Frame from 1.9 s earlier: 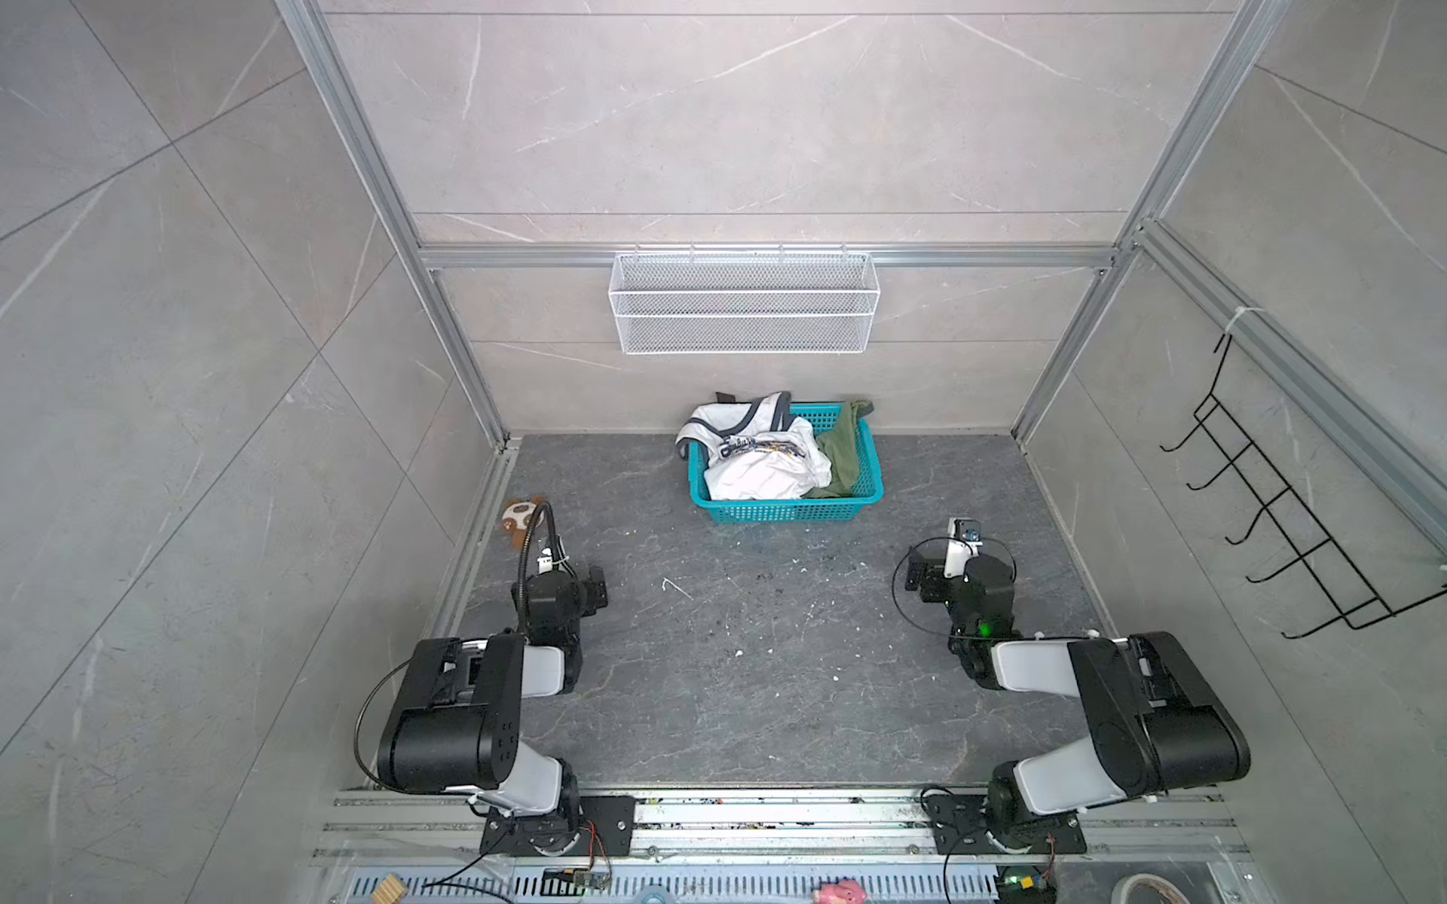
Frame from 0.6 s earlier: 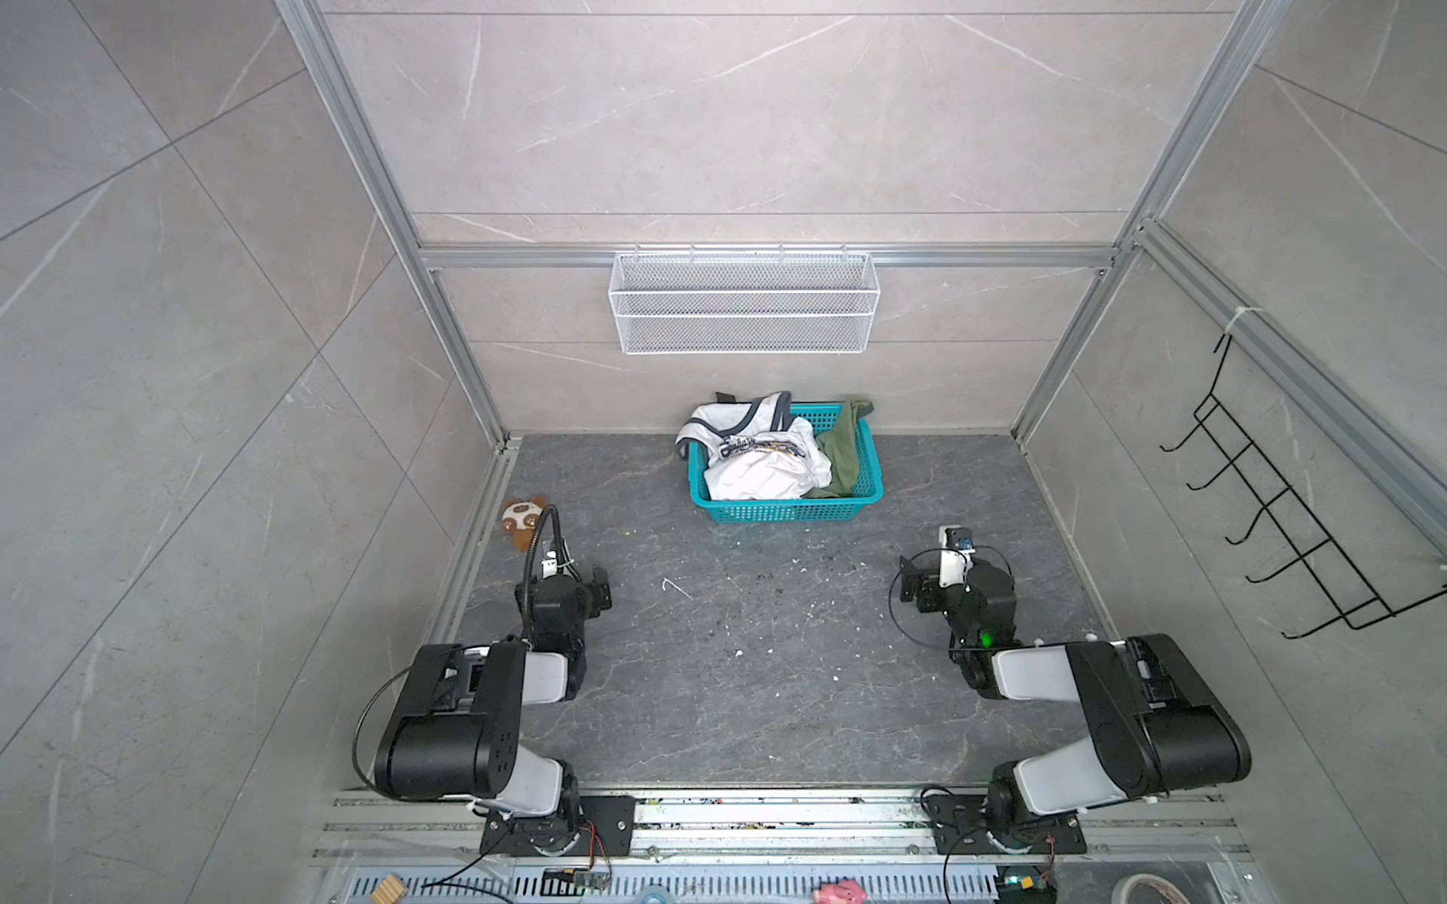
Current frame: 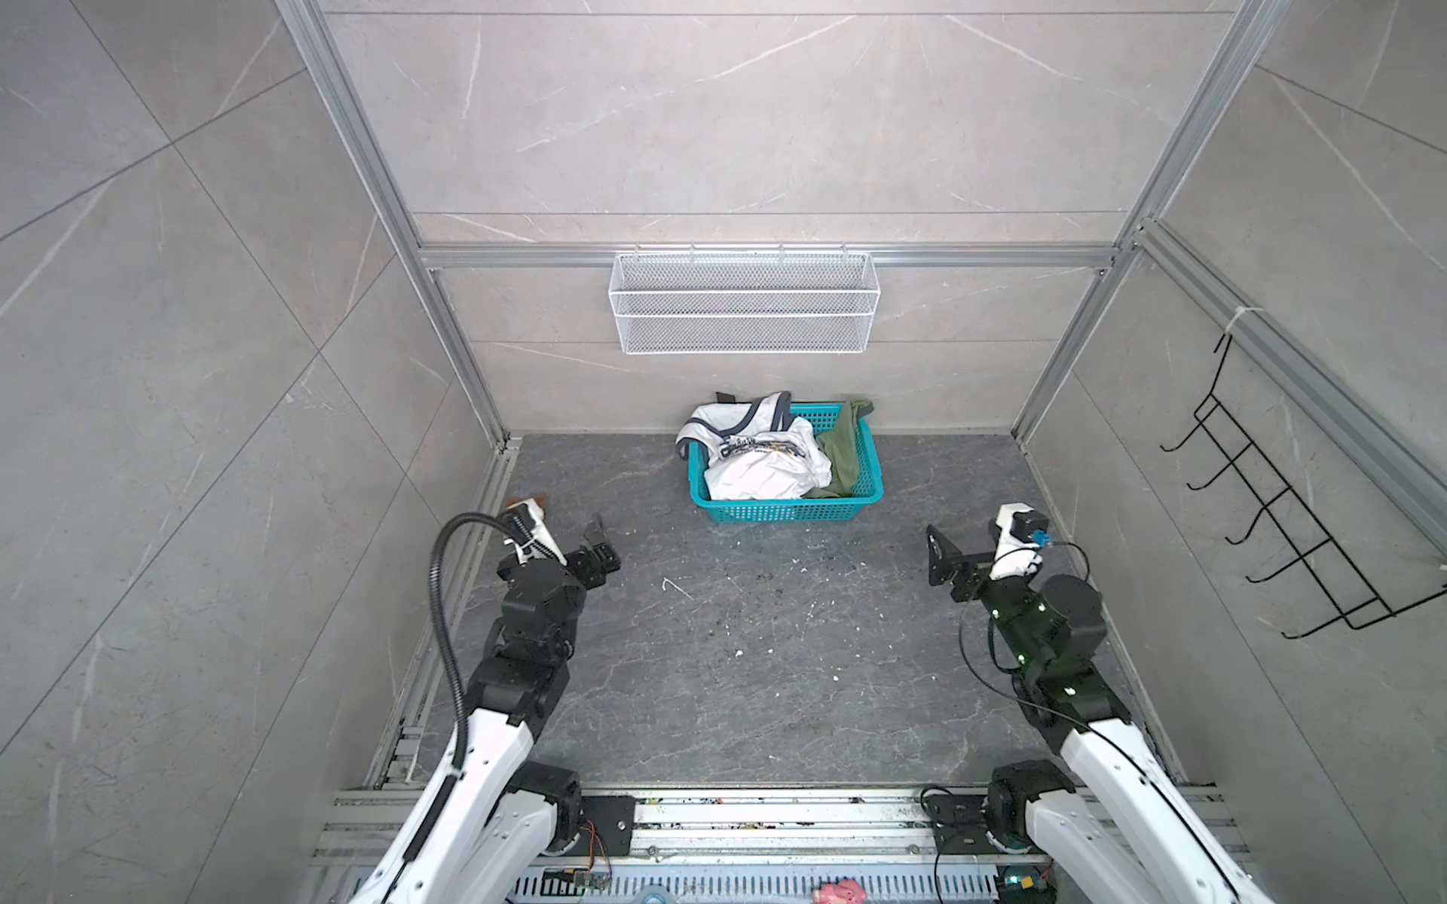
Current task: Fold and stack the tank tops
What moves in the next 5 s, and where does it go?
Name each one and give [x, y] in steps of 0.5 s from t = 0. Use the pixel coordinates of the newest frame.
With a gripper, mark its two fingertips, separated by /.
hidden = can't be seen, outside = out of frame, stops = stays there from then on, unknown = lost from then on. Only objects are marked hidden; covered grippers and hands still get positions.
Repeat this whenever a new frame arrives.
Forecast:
teal plastic basket: [785, 463] [785, 463] [784, 463] [778, 464] [771, 466] [647, 476] [617, 477] stops
white tank top with dark trim: [755, 452] [755, 452] [755, 452] [748, 452] [742, 452] [620, 462] [590, 461] [592, 463] [592, 463] [585, 457] [579, 434]
olive green tank top: [834, 454] [834, 454] [834, 455] [824, 460] [814, 466] [689, 484] [652, 484] [649, 486] [649, 486] [638, 486] [602, 497]
robot's left gripper: [538, 540]/[596, 517] [598, 550]/[648, 526] [720, 475]/[770, 468] [741, 470]/[760, 470] [699, 475]/[701, 475] [575, 468]/[577, 468] [556, 429]/[557, 428] [569, 434]/[578, 430] [567, 455]/[585, 448] [569, 437]/[570, 436] [551, 361]/[552, 361]
robot's right gripper: [929, 527]/[987, 521] [977, 552]/[1028, 575] [939, 573]/[986, 592] [931, 593]/[975, 613] [928, 594]/[972, 614] [928, 596]/[972, 617] stops

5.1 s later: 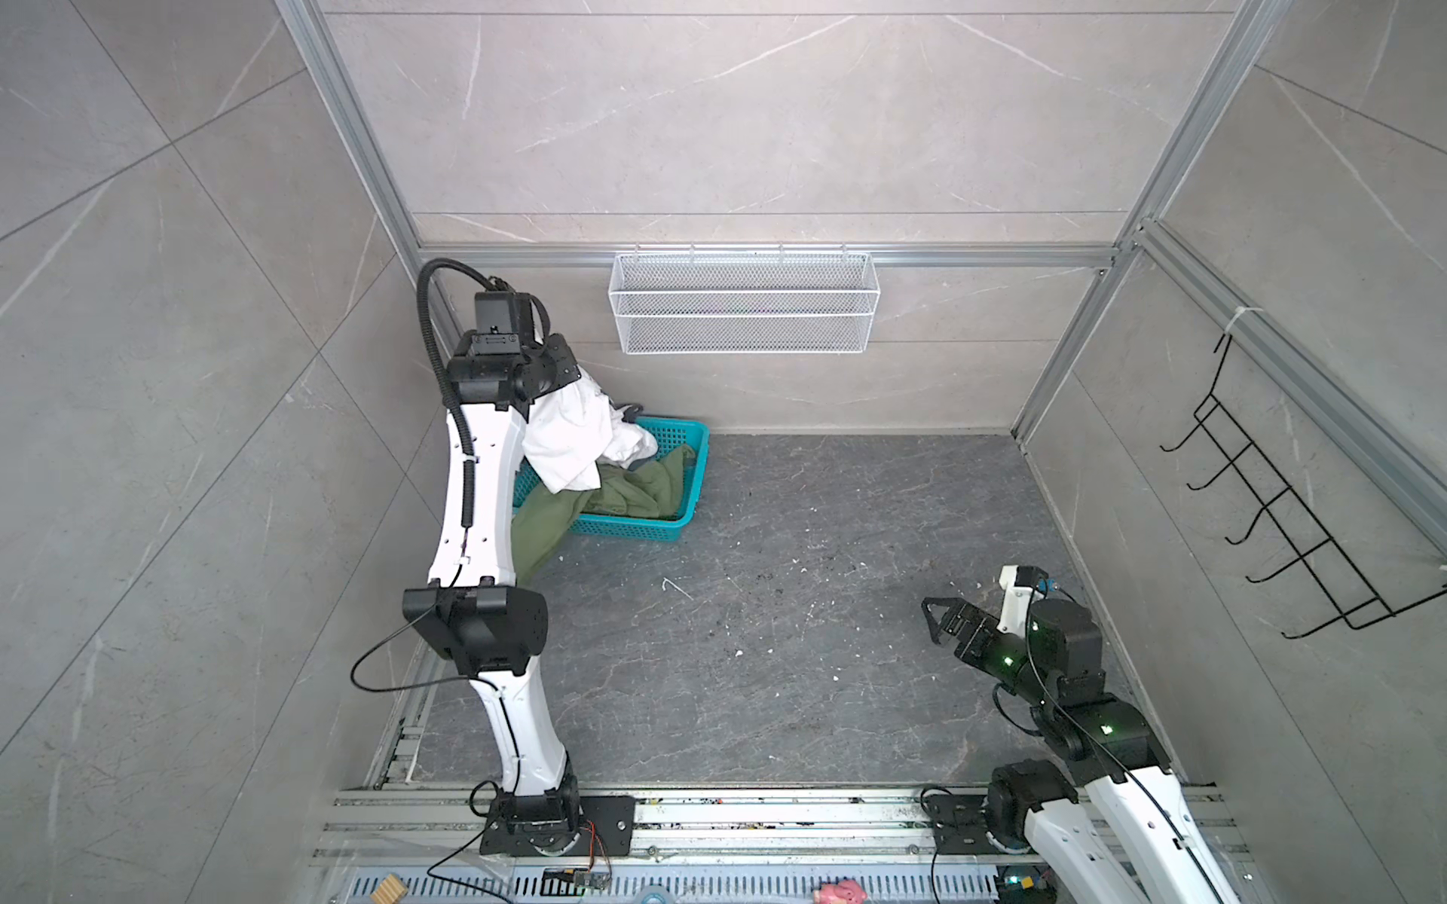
teal plastic basket: [613, 477] [613, 477] [674, 542] [762, 572] [762, 572] [762, 572] [762, 572] [724, 552] [631, 502] [599, 486] [599, 486]
white tank top with dark trim: [579, 429] [592, 414] [787, 438] [742, 436] [753, 405] [807, 538] [812, 599] [762, 553] [655, 484] [677, 472] [809, 494]
olive green tank top: [595, 499] [595, 499] [662, 551] [742, 585] [742, 585] [742, 585] [742, 585] [707, 571] [621, 522] [589, 507] [582, 510]
robot's left gripper: [556, 367]/[557, 366] [586, 351]/[587, 351] [785, 364]/[786, 364] [720, 347]/[721, 348] [752, 306]/[753, 306] [797, 421]/[798, 422] [780, 538]/[781, 538] [714, 540]/[714, 539] [569, 488]/[570, 488] [572, 401]/[573, 401] [770, 293]/[771, 293]
robot's right gripper: [924, 603]/[966, 625] [927, 604]/[970, 627] [954, 577]/[1003, 599] [949, 580]/[998, 601] [946, 584]/[995, 606] [946, 584]/[996, 606] [949, 588]/[999, 610] [954, 594]/[1005, 616] stops

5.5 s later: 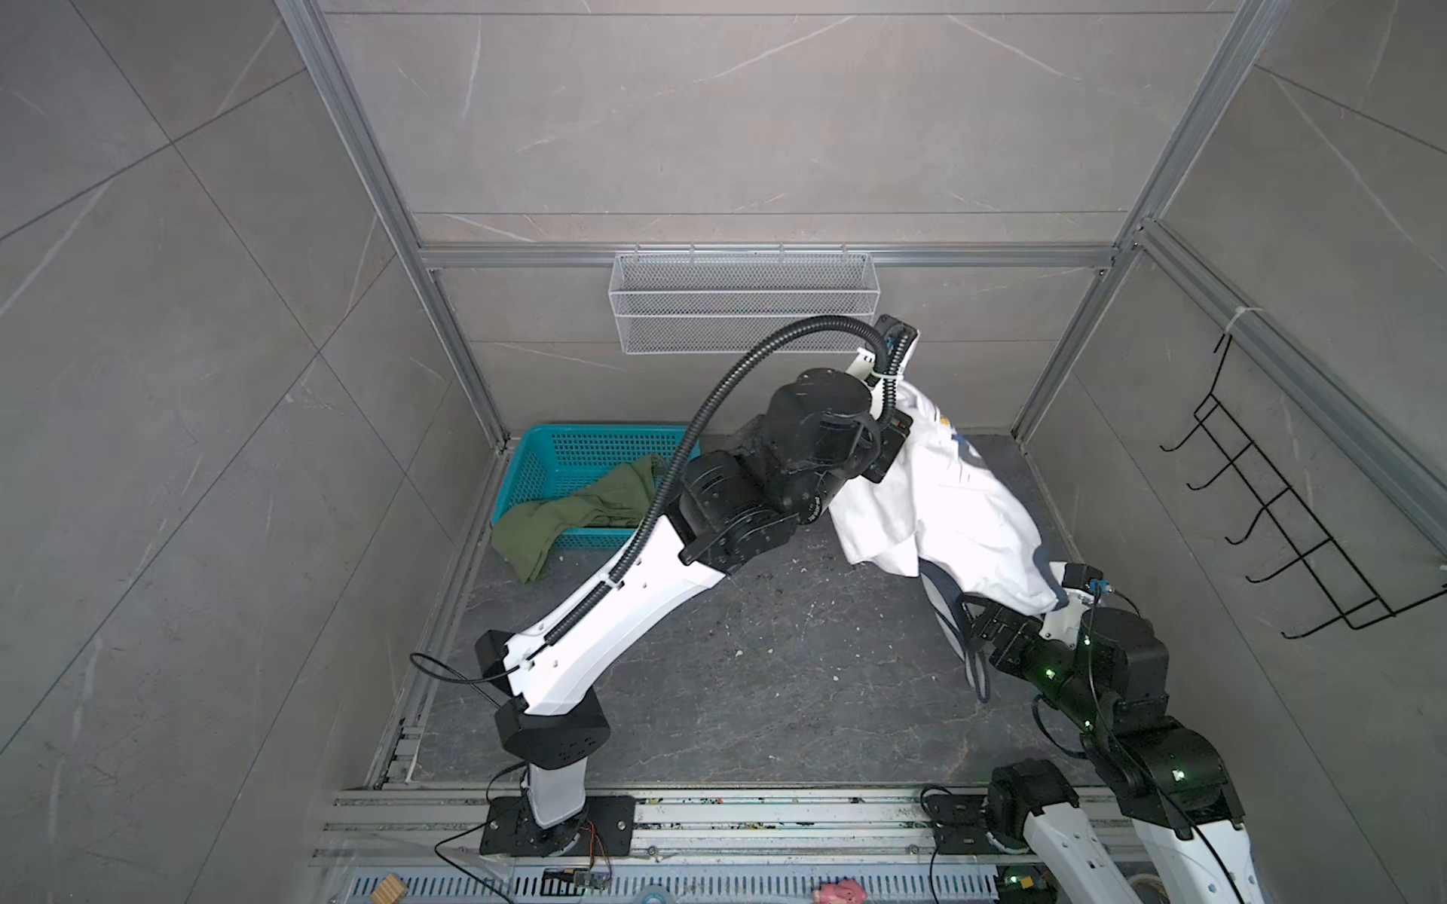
white tank top with dark trim: [941, 515] [850, 579] [827, 586] [822, 587] [819, 586] [818, 585] [821, 575] [832, 578] [845, 591] stops
robot's left gripper: [879, 383]/[880, 384] [686, 555]/[721, 555] [712, 595]/[757, 602] [691, 581]/[709, 580] [665, 564]/[691, 562] [708, 585]/[740, 587] [707, 570]/[717, 570] [707, 532]/[708, 532] [725, 561]/[732, 562] [726, 601]/[761, 608] [711, 617]/[739, 619]
robot's right gripper: [959, 598]/[1009, 620] [947, 603]/[998, 625] [913, 602]/[956, 624] [884, 596]/[919, 617] [887, 587]/[924, 605] [864, 592]/[894, 607] [871, 569]/[874, 570] [907, 527]/[909, 528] [952, 537]/[954, 538] [903, 541]/[906, 541] [910, 548]/[912, 549]

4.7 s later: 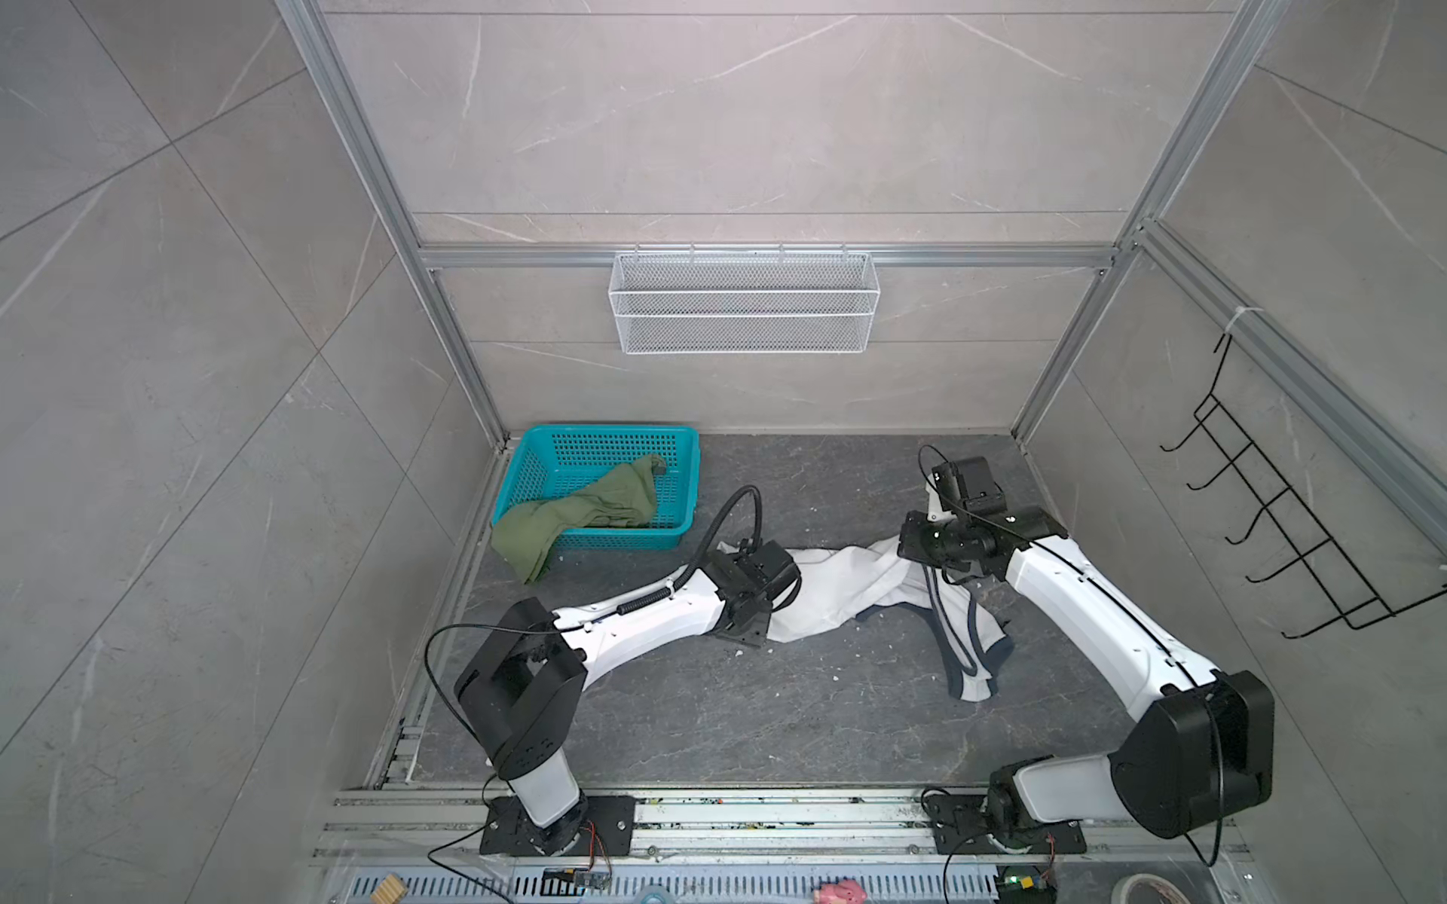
white tank top with dark trim: [850, 597] [855, 597] [857, 597] [857, 597] [856, 597] [855, 597] [843, 586] [831, 577] [834, 572] [834, 584] [812, 635]
robot's left gripper: [719, 622]/[751, 628] [712, 614]/[734, 615] [723, 605]/[744, 607] [726, 602]/[747, 604] [721, 604]/[737, 605] [725, 600]/[725, 600] [712, 517]/[713, 517] [686, 509]/[687, 509] [694, 499]/[695, 498] [646, 506]/[647, 506] [692, 469]/[693, 469]
robot's right gripper: [906, 543]/[908, 544] [911, 552]/[913, 552] [915, 555]/[917, 556] [915, 556]/[917, 557] [915, 563]/[917, 563] [908, 567]/[910, 568] [882, 563]/[884, 563] [866, 550]/[868, 550] [928, 517]/[930, 518] [1034, 520]/[1037, 521] [963, 493]/[966, 494]

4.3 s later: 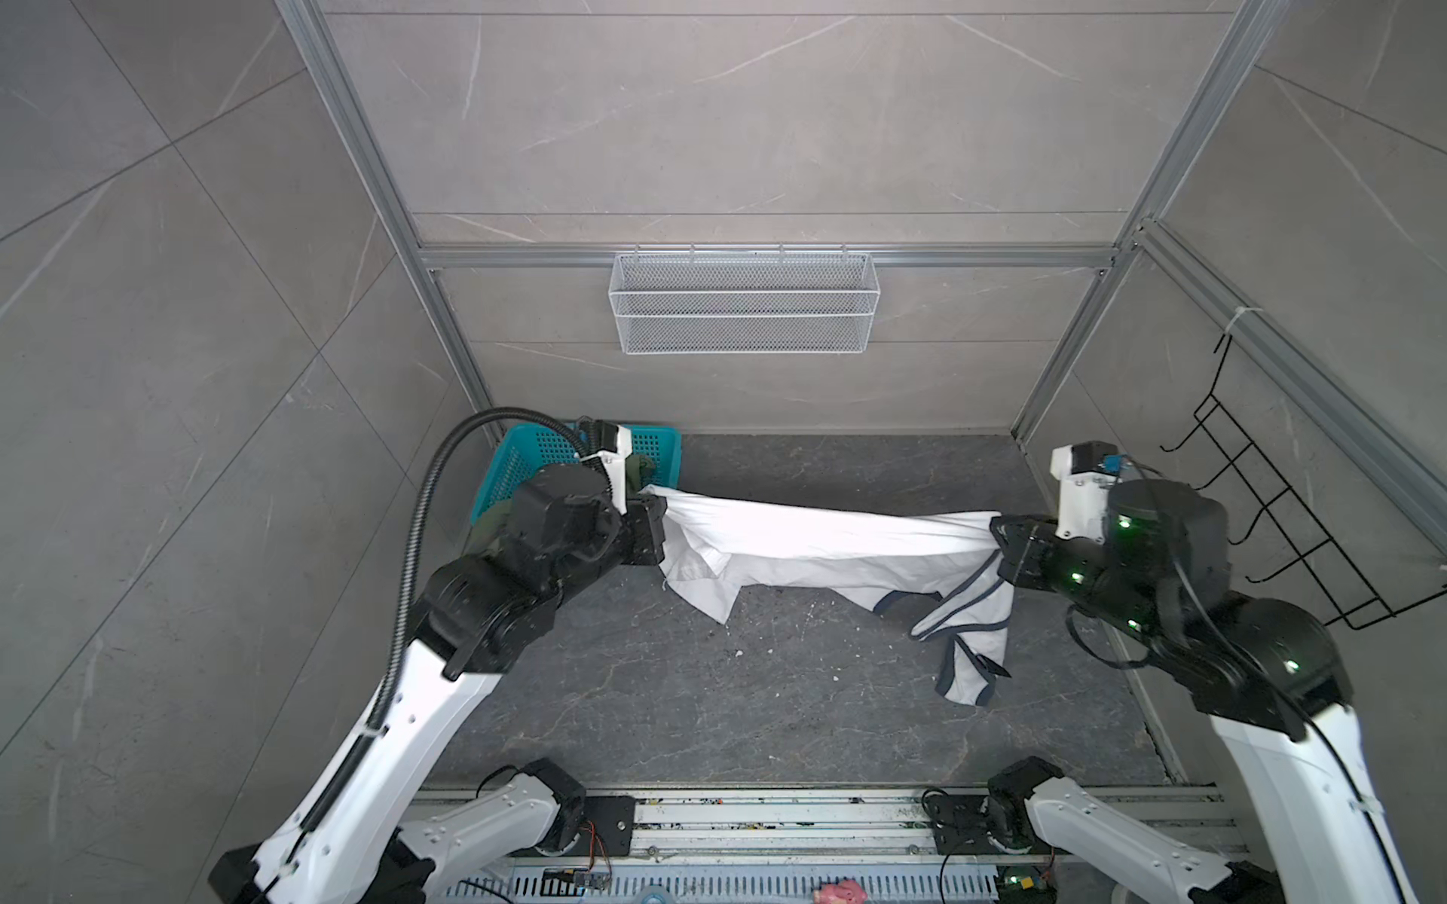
white tank top with dark trim: [841, 567] [820, 618] [798, 669] [787, 655] [788, 655] [797, 654] [820, 652] stops
robot's left gripper: [663, 502]/[663, 502] [649, 489]/[650, 489] [692, 539]/[693, 539] [657, 565]/[691, 560] [646, 587]/[679, 576] [662, 584]/[688, 574] [688, 587]/[707, 580] [736, 578]/[752, 573] [748, 579]/[760, 577] [734, 578]/[746, 577] [735, 586]/[746, 585]
robot's right gripper: [993, 522]/[996, 523] [1043, 511]/[1045, 511] [872, 537]/[914, 539] [903, 630]/[940, 638] [900, 633]/[909, 635] [966, 582]/[968, 582] [1063, 553]/[1065, 554] [1038, 570]/[1040, 570] stops

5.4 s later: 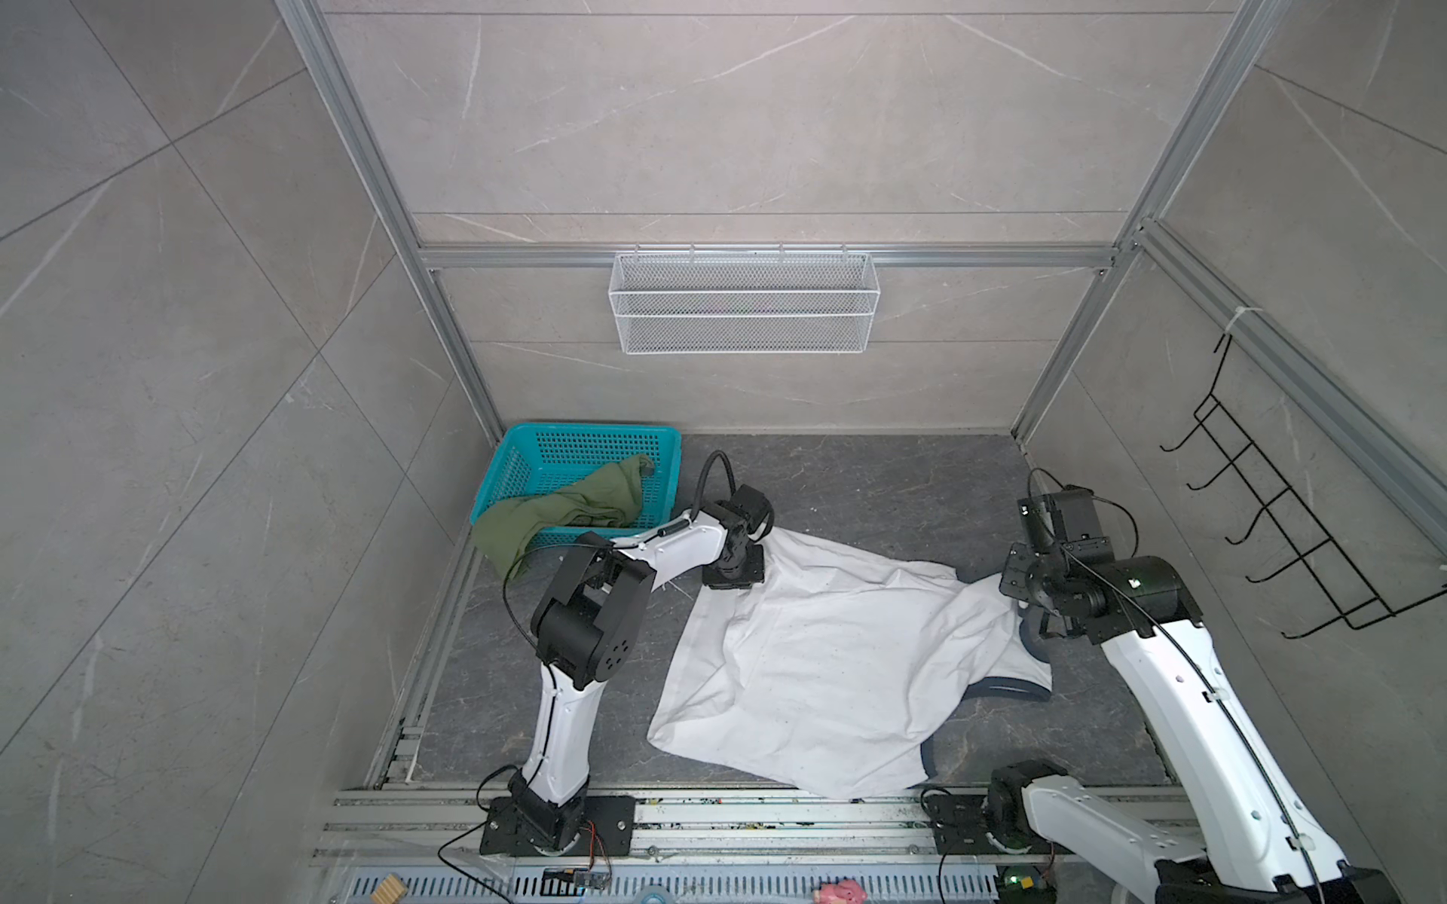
white tank top with dark trim: [830, 658] [830, 658] [830, 658] [830, 658] [825, 637] [850, 599] [855, 594] [844, 614] [834, 637] [836, 627] [837, 626]
robot's left gripper: [741, 585]/[746, 584] [738, 584]/[747, 583] [743, 584]/[744, 584] [743, 581]/[744, 581] [704, 528]/[704, 528] [619, 497]/[620, 497] [549, 510]/[549, 510] [520, 532]/[520, 532] [537, 486]/[537, 486] [673, 494]/[696, 487] [687, 598]/[729, 598]
robot's right gripper: [1037, 573]/[1039, 574] [1038, 573]/[1040, 574] [1038, 574]/[1040, 574] [1039, 574]/[1040, 574] [1061, 557]/[1063, 558] [1111, 533]/[1114, 534] [1155, 526]/[1158, 527] [1152, 549]/[1155, 550] [1188, 528]/[1190, 529] [1033, 490]/[1074, 504] [997, 552]/[1056, 585]

